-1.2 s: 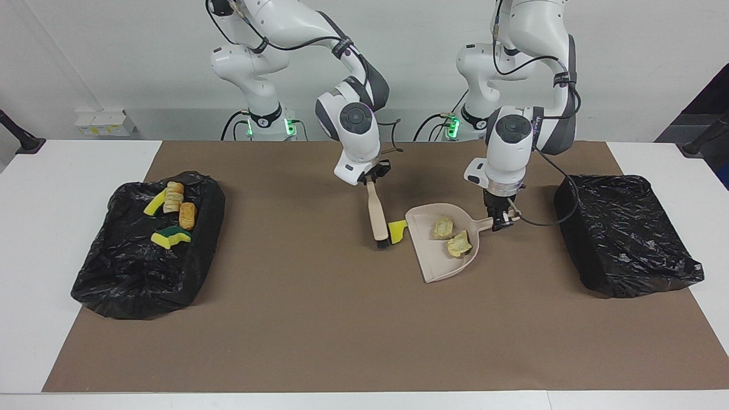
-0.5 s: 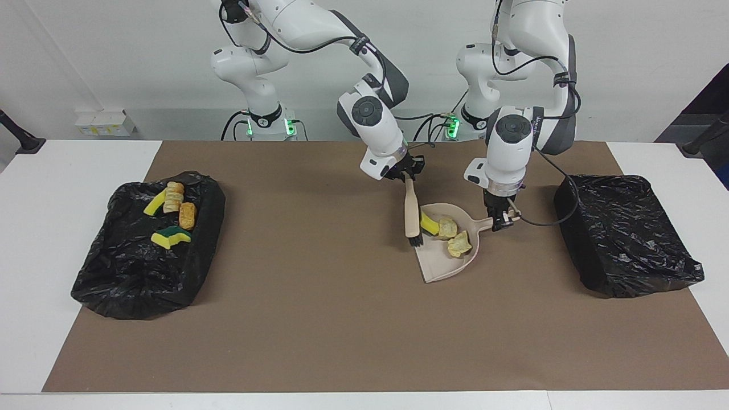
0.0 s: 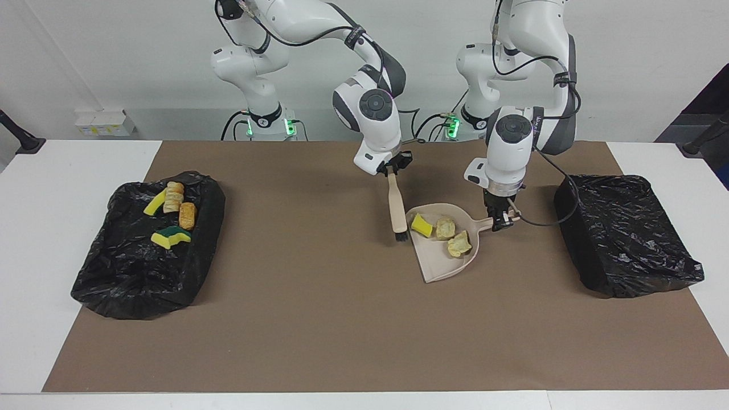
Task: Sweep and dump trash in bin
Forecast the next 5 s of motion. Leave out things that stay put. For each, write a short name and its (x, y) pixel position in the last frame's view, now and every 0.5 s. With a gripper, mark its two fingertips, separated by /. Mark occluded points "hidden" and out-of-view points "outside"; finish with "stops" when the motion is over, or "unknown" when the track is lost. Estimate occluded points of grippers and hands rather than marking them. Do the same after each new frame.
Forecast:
beige hand brush: (396, 205) (375, 188) (369, 182) (362, 178) stops
beige dustpan: (447, 239) (471, 245) (539, 239) (667, 221) (685, 217) (684, 210) (656, 216) (619, 226) (537, 262) (451, 284) (402, 289)
yellow sponge piece: (421, 226) (444, 230) (508, 224) (628, 208) (646, 205) (625, 220) hidden hidden (617, 226) stops
pale food scrap: (444, 229) (466, 234) (533, 226) (656, 207) (676, 202) (630, 208) hidden hidden (617, 206) stops
pale food scrap: (459, 244) (484, 250) (555, 242) (689, 219) (709, 213) (638, 244) hidden hidden (613, 254) stops
robot's left gripper: (492, 222)/(497, 231) (530, 228)/(535, 237) (620, 210)/(630, 218) (723, 179)/outside outside outside outside (671, 185)/(683, 193) (557, 212)/(569, 217) (455, 233)/(466, 235) (405, 235)/(416, 237)
robot's right gripper: (381, 172)/(389, 171) (367, 157)/(374, 157) (357, 155)/(365, 155) (351, 155)/(377, 154) (340, 171)/(371, 171) (312, 184)/(346, 186) (291, 170)/(328, 171) (256, 163)/(295, 165) (211, 140)/(251, 144) (151, 136)/(190, 140) (147, 128)/(187, 133)

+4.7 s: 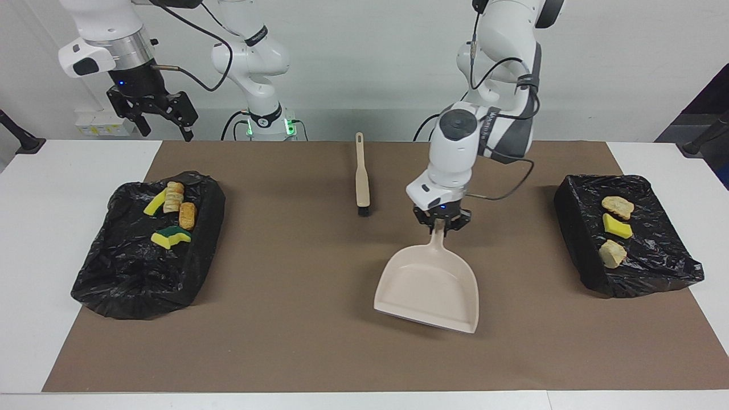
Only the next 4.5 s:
beige dustpan: (428, 284) (392, 290) (382, 288) (374, 286) stops
robot's left gripper: (432, 233)/(444, 235) (391, 241)/(403, 242) (369, 242)/(380, 242) (368, 241)/(381, 240) (388, 238)/(422, 238) (464, 212)/(503, 215) (528, 168)/(572, 171) (560, 141)/(605, 145) (560, 131)/(605, 136) (559, 130)/(603, 135)
robot's right gripper: (148, 134)/(188, 139) (152, 127)/(193, 131) (157, 126)/(197, 131) (157, 126)/(197, 130) (158, 126)/(199, 129) stops

